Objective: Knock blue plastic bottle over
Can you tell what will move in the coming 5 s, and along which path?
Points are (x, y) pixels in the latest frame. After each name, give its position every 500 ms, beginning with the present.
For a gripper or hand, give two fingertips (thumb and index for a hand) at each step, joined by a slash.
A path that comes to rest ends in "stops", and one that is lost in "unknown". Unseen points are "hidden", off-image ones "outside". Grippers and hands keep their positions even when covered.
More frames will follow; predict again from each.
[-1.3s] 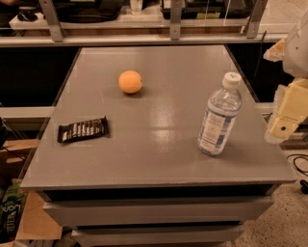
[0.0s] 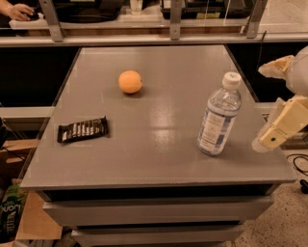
clear plastic bottle with blue label: (219, 117) (219, 117) (219, 117) (219, 117) (219, 117) (219, 117) (222, 114) (227, 107) (230, 96) (225, 96) (219, 99)
robot gripper: (257, 148)/(259, 70) (246, 147)/(250, 72) (234, 144)/(238, 71) (221, 143)/(224, 73) (211, 142)/(213, 82) (201, 136)/(204, 90) (202, 127)/(204, 94) (206, 121)/(207, 93) (208, 115)/(212, 87) (204, 117)/(206, 89) (201, 121)/(201, 93)

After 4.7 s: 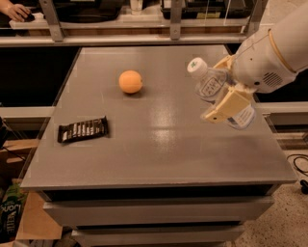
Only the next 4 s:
clear plastic bottle with blue label: (223, 96) (216, 101) (210, 104) (207, 107) (206, 110) (203, 109) (180, 116) stops
robot gripper: (203, 117)/(204, 90) (200, 122)/(200, 94) (198, 128)/(197, 100) (199, 131)/(197, 103) (197, 133)/(196, 105) (195, 132)/(195, 105) (201, 146)/(188, 87) (206, 142)/(192, 82) (217, 134)/(200, 70)
human hand: (30, 12)/(27, 16) (31, 12)/(27, 16) (30, 12)/(27, 16) (30, 12)/(27, 16) (30, 12)/(27, 16) (22, 28)/(24, 31) outside outside outside

